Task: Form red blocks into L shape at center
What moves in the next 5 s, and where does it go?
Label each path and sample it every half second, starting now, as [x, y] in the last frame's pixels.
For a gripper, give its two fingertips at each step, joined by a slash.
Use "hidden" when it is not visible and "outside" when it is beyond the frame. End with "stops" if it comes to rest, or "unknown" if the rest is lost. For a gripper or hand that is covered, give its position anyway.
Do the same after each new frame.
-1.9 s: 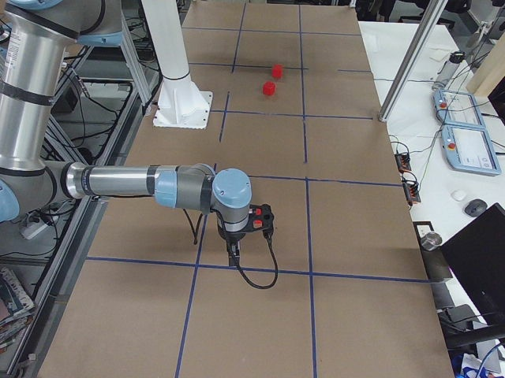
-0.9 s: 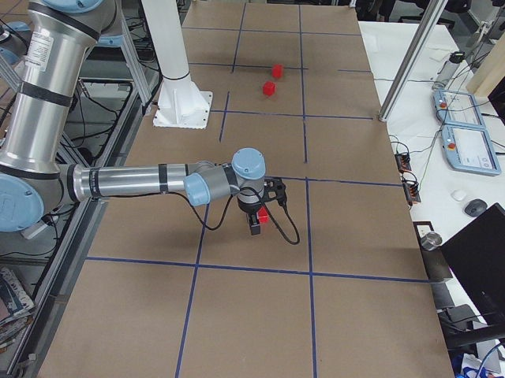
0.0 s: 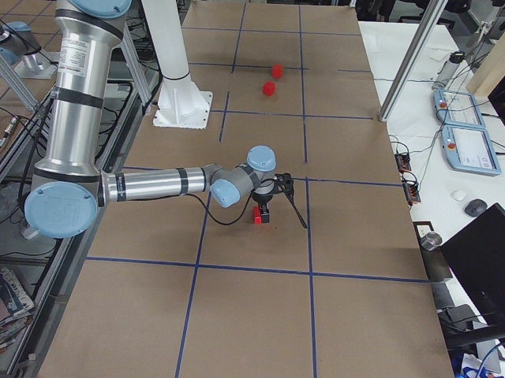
red block: [260, 215] [260, 215] [261, 214] [262, 211] [263, 191] [264, 157] [265, 124] [265, 108] stops
robot's right gripper: [261, 201]/[264, 221] [261, 200]/[265, 219] [258, 206]/[261, 225] [257, 213]/[259, 224] [264, 189]/[266, 200] [270, 139]/[270, 147] [266, 111]/[265, 118] [262, 109]/[261, 116] stops

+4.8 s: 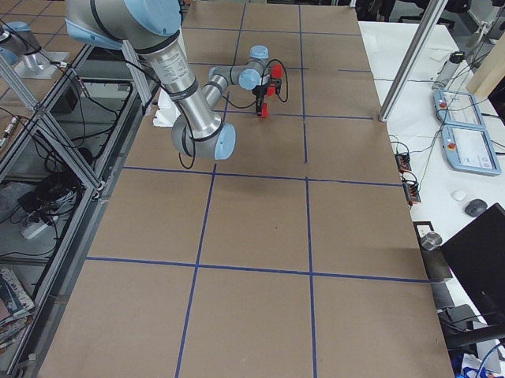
robot's left gripper: outside outside outside outside outside outside outside/[282, 4] [294, 15]/[285, 19] [294, 39]/[284, 44] [281, 67]/[273, 74] [276, 77]/[269, 85]
robot's right gripper: [260, 110]/[260, 117] [261, 110]/[260, 117] [261, 106]/[260, 118] [267, 96]/[267, 108] [289, 96]/[291, 110] [308, 133]/[315, 149] [290, 189]/[302, 209] [251, 229]/[258, 256] [245, 234]/[249, 261] stops

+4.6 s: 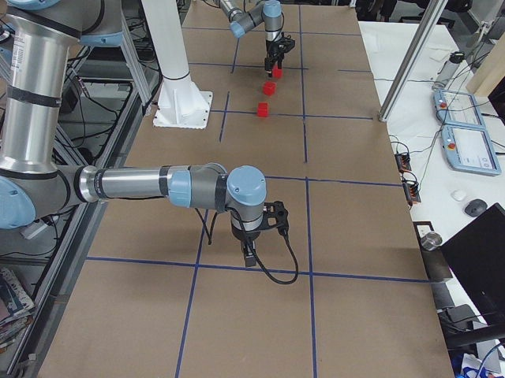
red block: [269, 88] [269, 88] [269, 88] [269, 88] [270, 89] [275, 93] [280, 96] [283, 100] [277, 106] [275, 110] [275, 110]
robot's left gripper: [279, 71]/[271, 78] [275, 78]/[268, 87] [274, 83]/[267, 92] [273, 87]/[267, 95] [272, 88]/[266, 96] [275, 85]/[272, 91] [281, 90]/[280, 97] [284, 101]/[284, 108] [278, 107]/[278, 114] stops

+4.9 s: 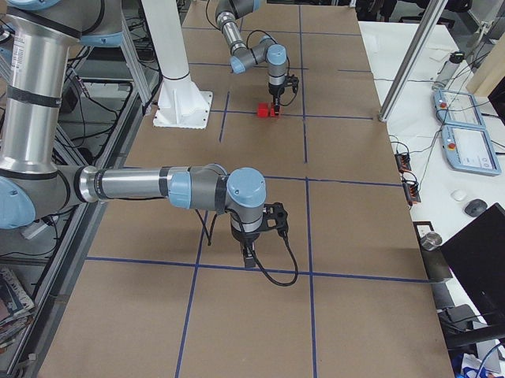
robot's left gripper: [276, 110]/[276, 116] [276, 110]/[276, 116] [276, 109]/[276, 116] [276, 109]/[276, 116] [275, 110]/[276, 116] [275, 110]/[275, 117] [274, 110]/[275, 117] [274, 110]/[275, 117] [274, 110]/[274, 117] [275, 100]/[275, 111] [280, 79]/[277, 90]

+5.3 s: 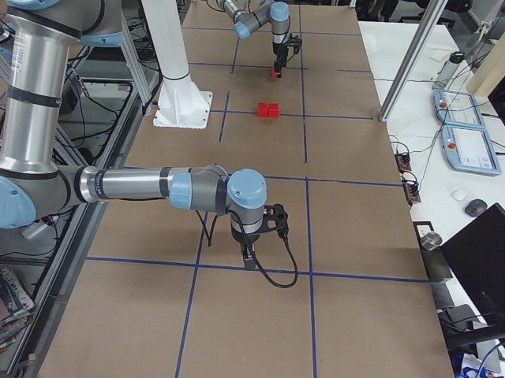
red block: [277, 71] [277, 71] [277, 71] [277, 71] [277, 71] [277, 71] [278, 72] [280, 74] [283, 76] [279, 87] [274, 99]
robot's left gripper: [283, 70]/[279, 80] [284, 63]/[280, 73] [281, 62]/[278, 72] [280, 63]/[277, 73] [279, 65]/[277, 75] [280, 69]/[278, 79] [277, 72]/[276, 79] [278, 74]/[278, 80] [281, 78]/[287, 82] [273, 91]/[282, 92] [270, 102]/[280, 103]

